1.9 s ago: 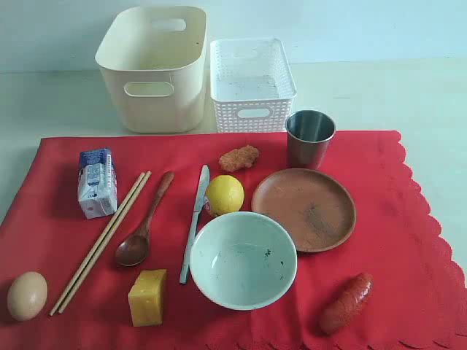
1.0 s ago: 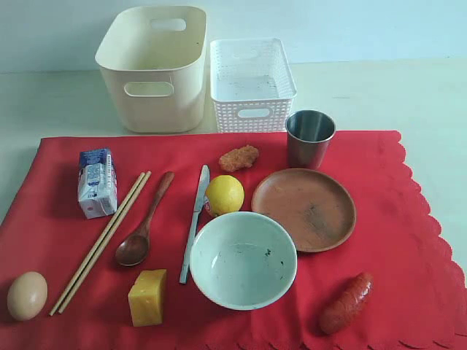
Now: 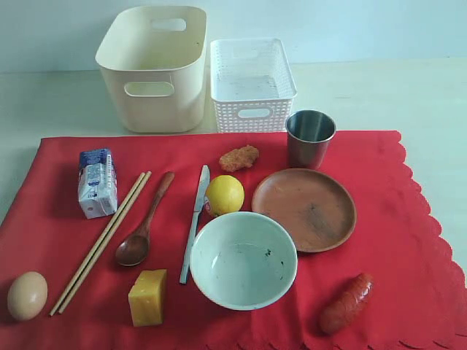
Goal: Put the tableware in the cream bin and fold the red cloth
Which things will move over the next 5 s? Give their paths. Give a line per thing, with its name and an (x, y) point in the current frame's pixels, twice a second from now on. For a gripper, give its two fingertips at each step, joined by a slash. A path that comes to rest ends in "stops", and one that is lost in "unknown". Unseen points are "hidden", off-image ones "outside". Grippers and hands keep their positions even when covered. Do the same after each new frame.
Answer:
robot's right gripper: outside outside outside outside outside outside (419, 222)/(423, 222) (391, 261)/(400, 241) (400, 341)/(385, 294) (390, 300)/(370, 257) (382, 298)/(354, 250)

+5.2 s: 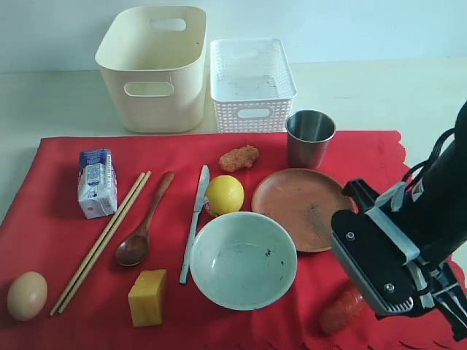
red sausage: (346, 304) (346, 304) (345, 303) (341, 288) (333, 232) (322, 141) (312, 50) (273, 32) (246, 34) (243, 60) (246, 82)
robot's right gripper: (380, 314)/(346, 264) (373, 320)/(339, 274) (369, 326)/(342, 289) (359, 310)/(343, 282) (350, 280)/(342, 250) (343, 256)/(350, 229) (290, 77)/(314, 66) (243, 48)/(267, 42) (223, 45)/(245, 40) (227, 67)/(246, 62) (234, 89)/(251, 83)

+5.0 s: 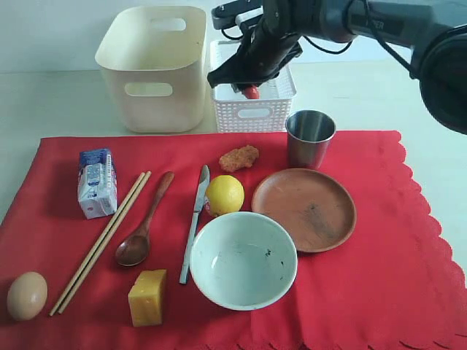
red sausage: (246, 82) (245, 100) (235, 101) (248, 103) (252, 103) (249, 103) (246, 103) (246, 103) (246, 103) (246, 103) hidden
robot's right gripper: (234, 89)/(251, 83) (235, 102)/(252, 97) (224, 66)/(252, 57) (229, 44)/(260, 35) (240, 22)/(275, 13) (235, 10)/(273, 4) outside (151, 14)/(194, 9) (155, 63)/(196, 53) (186, 133)/(223, 120) (205, 183)/(246, 167)

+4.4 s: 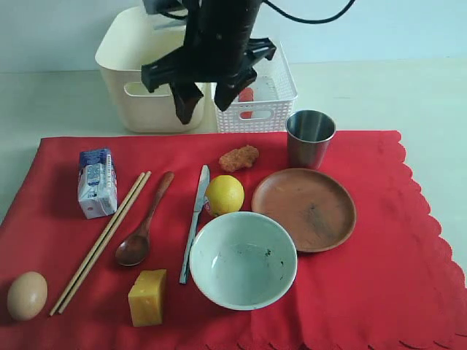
yellow lemon: (224, 195) (224, 195) (224, 195) (222, 199) (222, 190) (221, 149) (229, 98) (254, 71) (263, 75) (259, 82) (264, 92)
robot's right gripper: (179, 119)/(217, 106) (208, 177)/(245, 162) (194, 200)/(240, 185) (199, 208)/(239, 194) (201, 204)/(239, 191) (192, 156)/(233, 142) (200, 100)/(241, 82) (235, 40)/(277, 33) (238, 77)/(274, 70) (237, 82)/(270, 71) (245, 92)/(277, 83)

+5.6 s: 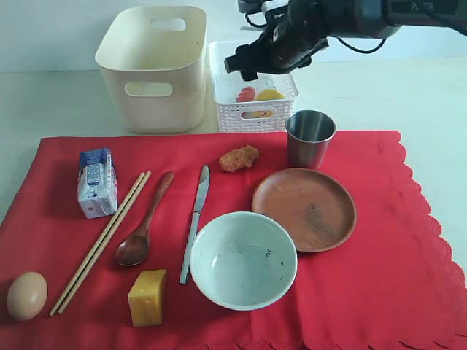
robot's right gripper: (243, 75)/(279, 66) (253, 63)/(294, 54) (261, 102)/(304, 98) (228, 91)/(267, 91) (139, 148)/(183, 134) (98, 232)/(143, 201) (68, 301)/(120, 256) (93, 317)/(156, 279) (107, 328)/(168, 297) (115, 331)/(170, 302) (130, 315)/(162, 296)

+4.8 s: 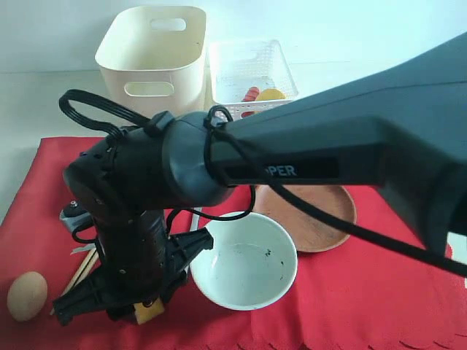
yellow cheese wedge: (146, 296) (144, 291) (124, 264) (105, 188) (141, 128) (191, 76) (241, 23) (243, 49) (238, 79) (237, 94) (231, 109)
robot's right gripper: (130, 316)/(164, 297) (129, 314)/(160, 294) (105, 287)/(140, 266) (84, 217)/(124, 195) (68, 91)/(112, 72) outside outside (226, 66)/(250, 64) (225, 90)/(248, 87) (230, 97)/(260, 91) (237, 61)/(275, 55)

